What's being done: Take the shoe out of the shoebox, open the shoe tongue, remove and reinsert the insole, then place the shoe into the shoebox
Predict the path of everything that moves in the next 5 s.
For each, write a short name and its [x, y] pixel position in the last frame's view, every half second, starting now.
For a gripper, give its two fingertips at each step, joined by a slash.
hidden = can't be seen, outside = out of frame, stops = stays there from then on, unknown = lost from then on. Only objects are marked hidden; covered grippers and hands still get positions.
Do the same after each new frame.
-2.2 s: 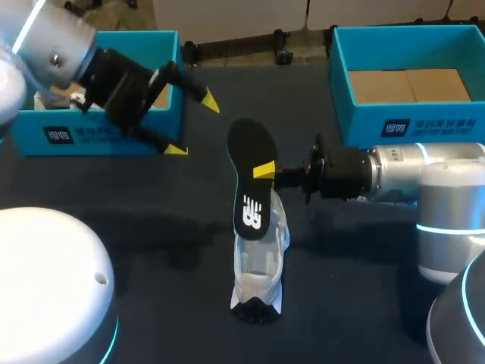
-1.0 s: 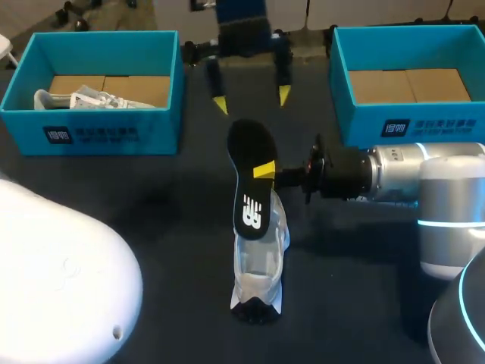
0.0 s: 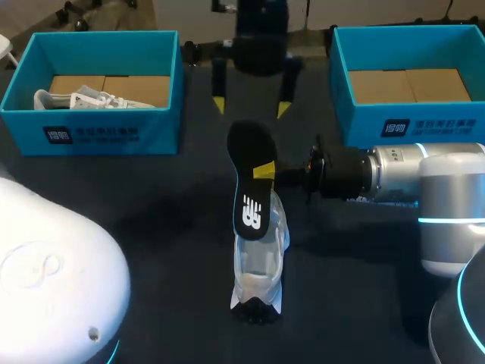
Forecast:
robot's left gripper: [274, 114]/[224, 111] [251, 115]/[200, 120] [238, 123]/[193, 135] [226, 125]/[193, 145] [208, 126]/[194, 155] [203, 141]/[202, 172] [228, 140]/[232, 173] [244, 144]/[243, 171] [251, 150]/[249, 167] [253, 153]/[251, 166] [253, 158]/[253, 161]

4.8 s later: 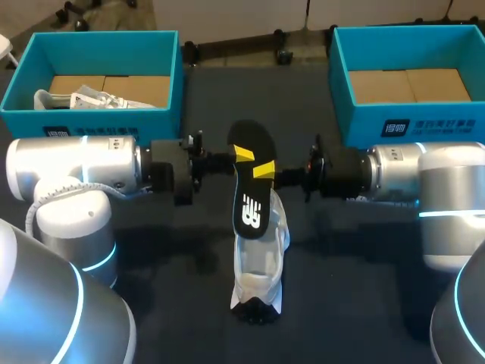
black insole with white logo: [252, 178] [250, 182] [245, 213] [239, 244] [235, 272] [234, 284] [233, 296] [233, 311] [234, 311] [236, 307] [236, 300]
robot's left gripper: [253, 158]/[252, 161] [251, 161]/[251, 164] [240, 183]/[240, 186] [240, 211]/[239, 213] [240, 245]/[239, 247] [241, 263]/[240, 265] [245, 273]/[245, 276] [247, 293]/[247, 296] [247, 293]/[247, 296] [251, 288]/[251, 291] [250, 280]/[250, 283]
robot's right gripper: [253, 175]/[253, 176] [258, 167]/[257, 181] [300, 166]/[294, 182] [318, 167]/[306, 182] [329, 184]/[315, 180] [340, 205]/[321, 186] [345, 233]/[319, 200] [335, 263]/[307, 223] [320, 283]/[299, 239] [308, 284]/[297, 240] [302, 297]/[295, 253]

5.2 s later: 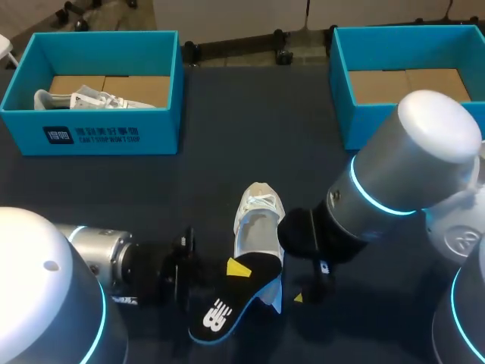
black insole with white logo: [235, 297] [225, 283] [227, 277] [238, 276] [239, 276] [240, 275] [242, 273] [243, 272] [248, 267] [255, 263] [259, 260]
robot's left gripper: [249, 277]/[249, 280] [241, 269]/[241, 272] [242, 265]/[242, 268] [252, 265]/[252, 268] [252, 265]/[252, 268] [254, 271]/[253, 274] [251, 267]/[250, 270] [251, 262]/[251, 265] [253, 258]/[253, 261] [258, 255]/[258, 258] [258, 255]/[257, 258]
robot's right gripper: [300, 298]/[294, 255] [296, 296]/[292, 254] [295, 296]/[292, 253] [297, 290]/[295, 249] [296, 290]/[293, 250] stops

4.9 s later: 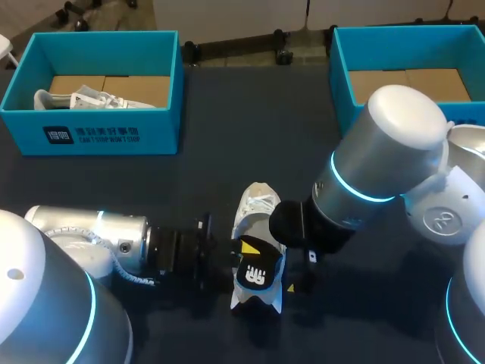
black insole with white logo: [259, 261] [261, 259] [261, 259] [261, 260] [261, 257] [261, 250] [262, 245] stops
robot's left gripper: [258, 255]/[258, 257] [259, 254]/[259, 257] [264, 251]/[262, 259] [267, 253]/[265, 266] [268, 260]/[267, 264] [263, 256]/[262, 260] [270, 252]/[269, 255] [273, 246]/[269, 261] [271, 255]/[267, 267] [270, 261]/[269, 263] [276, 253]/[275, 256]

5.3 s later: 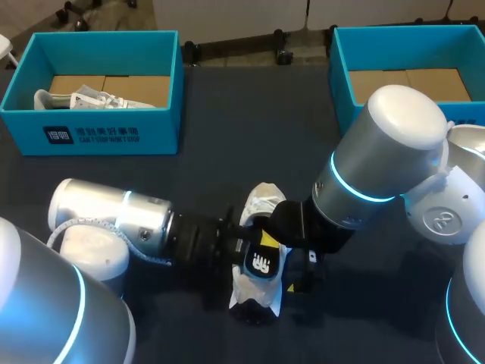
black insole with white logo: [264, 244] [263, 242] [263, 239] [263, 238] [264, 239] [263, 237] [264, 234] [264, 233] [263, 236] [262, 239] [261, 243]
robot's left gripper: [277, 249]/[273, 261] [267, 253]/[263, 267] [264, 265]/[263, 268] [270, 256]/[269, 259] [270, 249]/[265, 265] [265, 256]/[261, 265] [264, 255]/[263, 257] [272, 249]/[267, 260] [265, 246]/[257, 265] [257, 246]/[247, 263] [239, 244]/[228, 258]

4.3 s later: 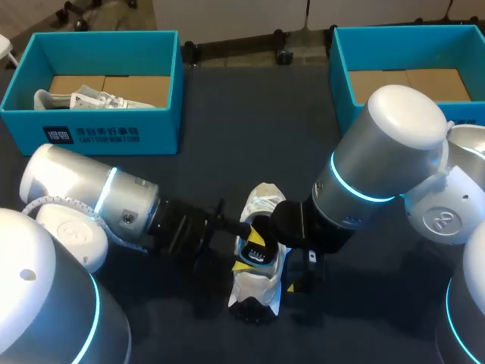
robot's left gripper: [262, 246]/[253, 264] [245, 247]/[233, 263] [238, 241]/[227, 251] [235, 251]/[235, 251] [236, 247]/[235, 247] [243, 246]/[242, 246] [240, 253]/[239, 253] [248, 256]/[247, 256] [243, 270]/[242, 270] [246, 282]/[245, 282] [252, 284]/[251, 284]
robot's right gripper: [293, 290]/[291, 250] [293, 290]/[291, 250] [299, 283]/[296, 244] [335, 273]/[332, 234] [348, 271]/[343, 232] [381, 259]/[373, 220] [389, 260]/[381, 220] stops

